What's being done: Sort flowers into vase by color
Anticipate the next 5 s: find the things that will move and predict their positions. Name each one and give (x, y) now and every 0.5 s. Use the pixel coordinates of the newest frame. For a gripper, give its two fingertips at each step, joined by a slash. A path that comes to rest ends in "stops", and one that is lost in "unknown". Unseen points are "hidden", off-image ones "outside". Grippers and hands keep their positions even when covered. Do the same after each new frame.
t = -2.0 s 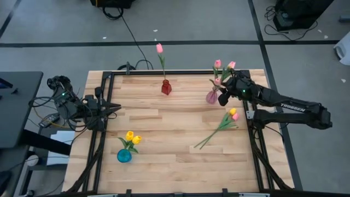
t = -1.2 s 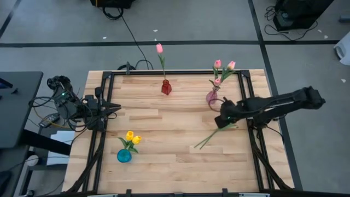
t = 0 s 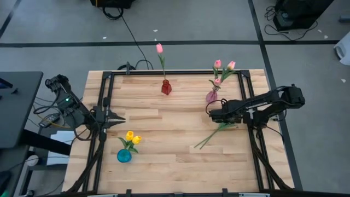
yellow tulip: (220, 126) (220, 126) (229, 125) (218, 133) (202, 131) (184, 112) (175, 102) (172, 98) stops
pink tulip: (220, 128) (220, 128) (223, 129) (217, 134) (204, 132) (181, 118) (175, 109) (175, 103) (175, 99) stops
robot's left gripper: (126, 119)/(126, 122) (126, 121)/(126, 123) (126, 123)/(126, 125) (126, 123)/(126, 125) (128, 121)/(128, 123) (129, 114)/(129, 115) (138, 107)/(138, 107) (155, 103)/(155, 103) (169, 97)/(169, 104) (174, 98)/(174, 105) (178, 98)/(178, 104)
robot's right gripper: (230, 121)/(234, 121) (229, 123)/(234, 123) (231, 124)/(232, 124) (221, 126)/(221, 126) (198, 119)/(198, 119) (180, 105)/(180, 105) (175, 95)/(175, 95) (174, 94)/(174, 93) (174, 90)/(174, 90) stops

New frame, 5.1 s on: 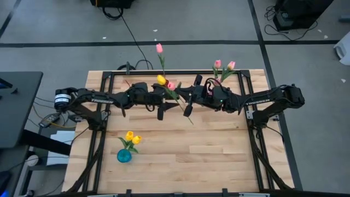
yellow tulip: (173, 96) (171, 95) (153, 95) (136, 96) (108, 107) (98, 116) (103, 122) (107, 128) (112, 132) (118, 136) (121, 140)
pink tulip: (177, 99) (175, 96) (173, 106) (171, 116) stops
robot's left gripper: (179, 98)/(179, 104) (179, 101)/(179, 101) (166, 101)/(166, 102) (147, 99)/(147, 101) (119, 113)/(118, 114) (105, 122)/(104, 124) (110, 131)/(109, 132) (112, 136)/(111, 137) (115, 138)/(115, 139) (123, 141)/(122, 142) (120, 148)/(119, 149)
robot's right gripper: (174, 89)/(174, 89) (174, 91)/(174, 90) (179, 97)/(181, 91) (180, 92)/(183, 87) (181, 105)/(184, 100) (182, 105)/(185, 100) (183, 103)/(186, 98) stops

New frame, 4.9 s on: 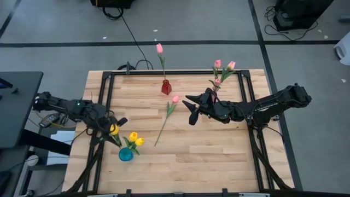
yellow tulip: (120, 140) (126, 140) (129, 140) (131, 139) (133, 136) (134, 134) stops
blue glass vase: (126, 154) (133, 149) (136, 146) stops
yellow tulip: (130, 143) (140, 147) (129, 148) (125, 154) stops
yellow tulip: (135, 147) (143, 153) (127, 156) (116, 154) stops
robot's left gripper: (121, 146)/(121, 147) (130, 147)/(129, 148) (133, 144)/(132, 145) (134, 140)/(134, 142) (131, 131)/(129, 137) (134, 117)/(134, 123) (132, 91)/(134, 96) (158, 89)/(160, 93) (166, 101)/(169, 104) (169, 104)/(171, 106) (166, 112)/(168, 115)
robot's right gripper: (183, 101)/(186, 96) (183, 101)/(186, 96) (183, 101)/(186, 96) (183, 101)/(186, 96) (182, 101)/(185, 97) (182, 103)/(185, 98) (181, 106)/(183, 100) (188, 101)/(190, 96) (199, 107)/(201, 102) (202, 116)/(203, 111) (202, 117)/(203, 112)

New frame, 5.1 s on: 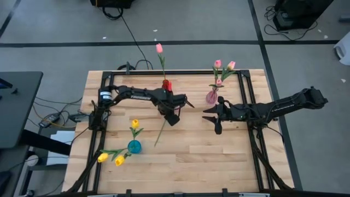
pink tulip: (168, 117) (168, 117) (170, 116) (175, 101) (174, 84) (169, 74) (170, 67) (172, 70) (171, 74) stops
robot's left gripper: (165, 114)/(168, 116) (165, 116)/(167, 118) (168, 117)/(168, 117) (177, 102)/(177, 102) (174, 85)/(174, 85) (173, 72)/(173, 72) (170, 63)/(170, 64) (175, 68)/(175, 68) (170, 74)/(170, 75) (163, 74)/(166, 78) (155, 79)/(157, 84)
robot's right gripper: (202, 117)/(203, 112) (202, 117)/(203, 112) (202, 118)/(203, 112) (203, 118)/(203, 113) (203, 119)/(204, 113) (202, 119)/(203, 114) (202, 118)/(203, 113) (202, 118)/(203, 113) (202, 119)/(203, 113) (202, 119)/(203, 113) (211, 118)/(211, 113)

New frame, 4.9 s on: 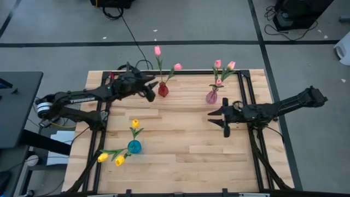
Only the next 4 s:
robot's left gripper: (156, 77)/(159, 81) (149, 86)/(150, 92) (140, 97)/(141, 102) (133, 105)/(132, 110) (133, 108)/(131, 113) stops
robot's right gripper: (207, 120)/(207, 114) (220, 114)/(220, 109) (223, 110)/(223, 105) (223, 104)/(224, 101) stops

